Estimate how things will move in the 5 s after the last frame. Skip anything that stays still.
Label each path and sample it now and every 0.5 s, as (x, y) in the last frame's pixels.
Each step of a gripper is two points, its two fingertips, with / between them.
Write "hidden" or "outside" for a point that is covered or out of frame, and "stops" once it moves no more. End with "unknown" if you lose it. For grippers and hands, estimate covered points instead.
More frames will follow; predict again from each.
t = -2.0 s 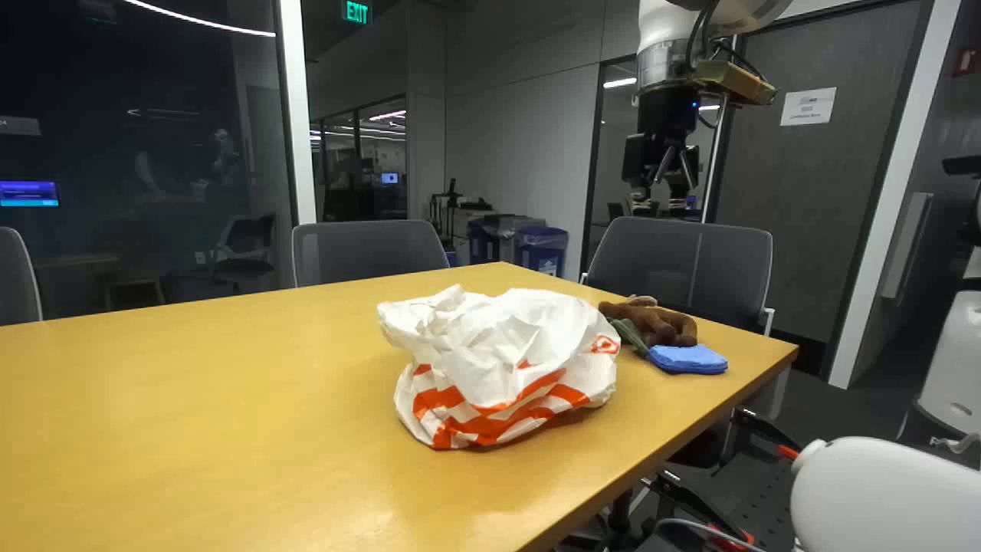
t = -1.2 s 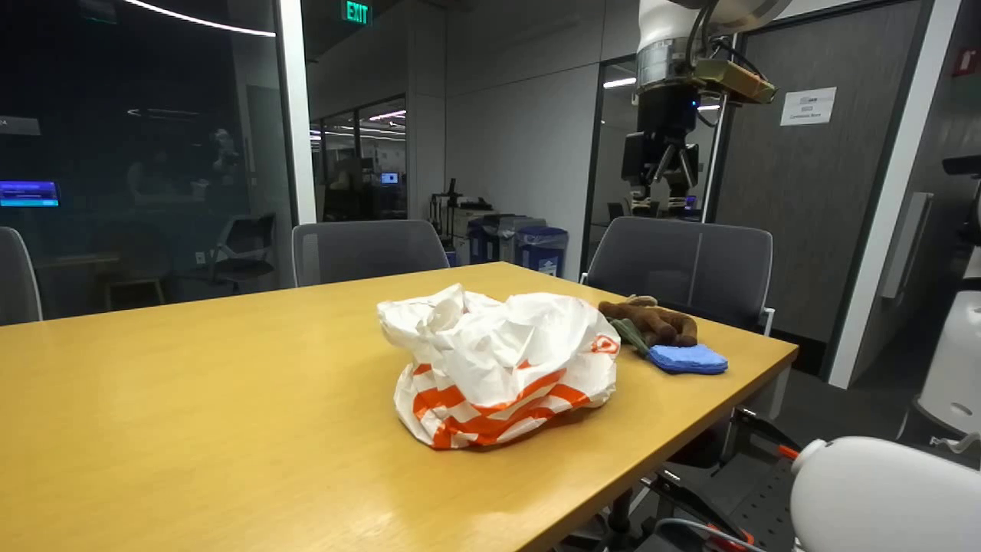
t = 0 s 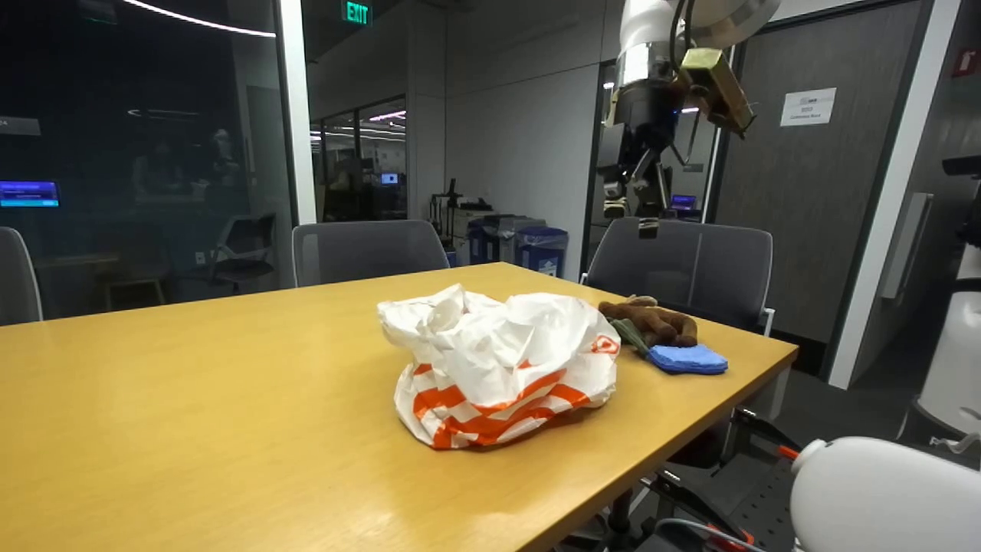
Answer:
white and red plastic bag: (503, 366) (503, 366) (503, 366) (503, 366) (501, 364) (490, 348) (485, 335) (506, 281) (538, 282) (615, 332) (640, 359)
gripper: (648, 238)/(617, 221) (588, 256)/(564, 250) (535, 301)/(511, 312) (512, 325)/(499, 352) (499, 318)/(497, 339) (508, 322)/(508, 323) (487, 285)/(486, 285) (554, 230)/(554, 231) (627, 241)/(627, 241) (719, 285)/(719, 285) (731, 309)/(729, 318)

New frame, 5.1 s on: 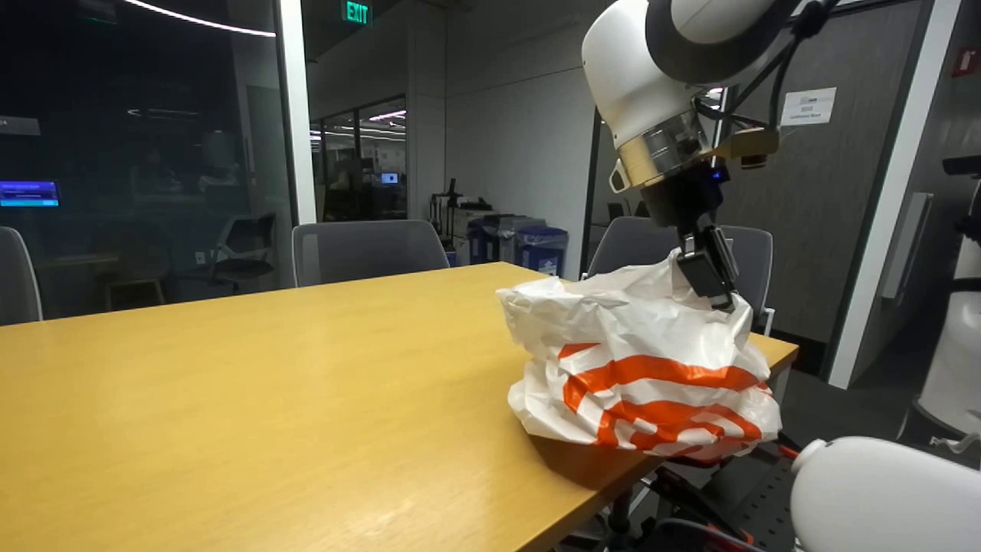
gripper: (731, 310)/(729, 318) (732, 306)/(729, 320) (715, 266)/(711, 303) (668, 220)/(662, 255) (630, 226)/(624, 262) (630, 226)/(624, 262) (604, 149)/(588, 182) (591, 170)/(568, 200) (577, 195)/(545, 223) (579, 201)/(544, 227) (589, 193)/(553, 219)

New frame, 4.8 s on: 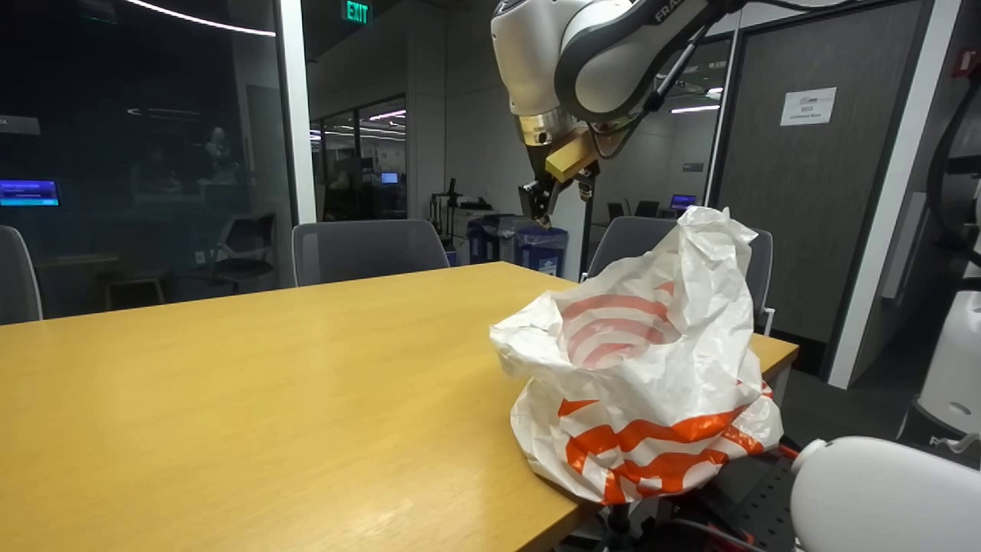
gripper: (584, 200)/(549, 227) (604, 202)/(568, 227) (616, 237)/(576, 256) (612, 254)/(571, 266) (612, 257)/(571, 269) (564, 275)/(523, 279) (526, 291)/(490, 288) (564, 289)/(530, 289) (581, 297)/(543, 300) (555, 309)/(518, 308) (543, 316)/(520, 314)

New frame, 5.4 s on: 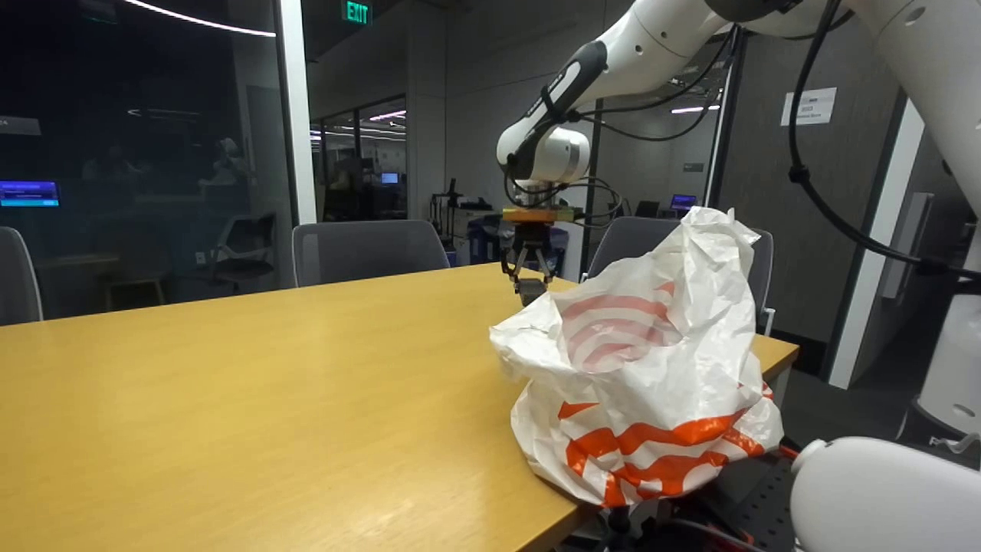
dark grey block: (532, 291) (550, 258) (567, 230) (580, 253) (595, 389) stops
gripper: (545, 295)/(520, 294) (568, 241)/(541, 243) (597, 241)/(564, 248) (616, 263)/(576, 275) (631, 269)/(570, 287) (613, 225)/(562, 235) (548, 253)/(522, 244) (552, 286)/(538, 275) (573, 300)/(558, 289) (576, 314)/(558, 300) (586, 324)/(568, 310)

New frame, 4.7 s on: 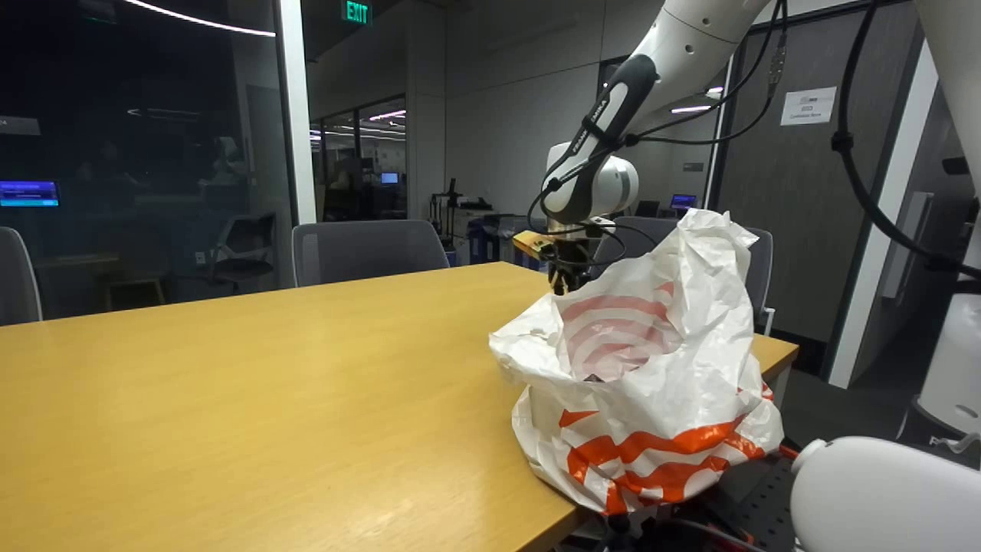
yellow tub with orange lid: hidden hidden hidden hidden (543, 219) (581, 232) (607, 270) (615, 260) (598, 373) stops
gripper: (579, 319)/(560, 304) (586, 326)/(570, 314) (579, 323)/(570, 316) (566, 277)/(557, 270) (544, 233)/(531, 229) (588, 245)/(568, 247) (618, 278)/(596, 285) (631, 256)/(601, 268) (640, 248)/(589, 265) (630, 263)/(595, 265) (613, 304)/(589, 295)

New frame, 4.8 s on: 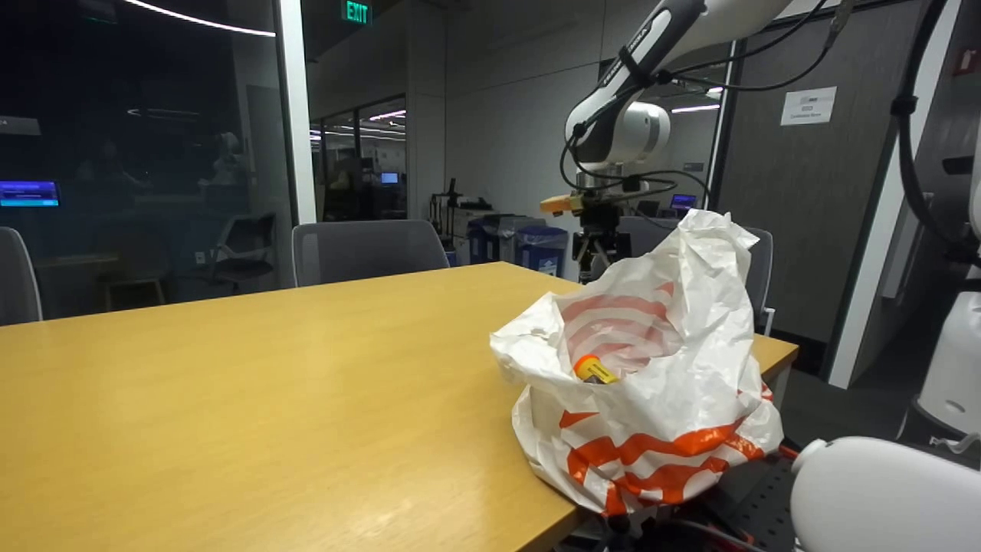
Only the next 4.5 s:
brown plush toy: hidden hidden hidden hidden hidden (598, 247) (582, 209) (572, 217) (583, 268) (594, 319)
gripper: (616, 287)/(588, 282) (631, 310)/(610, 299) (632, 318)/(621, 310) (625, 313)/(623, 311) (604, 270)/(602, 267) (582, 213)/(579, 210) (564, 165)/(561, 161) (549, 161)/(546, 156) (578, 163)/(572, 160) (655, 201)/(619, 198)

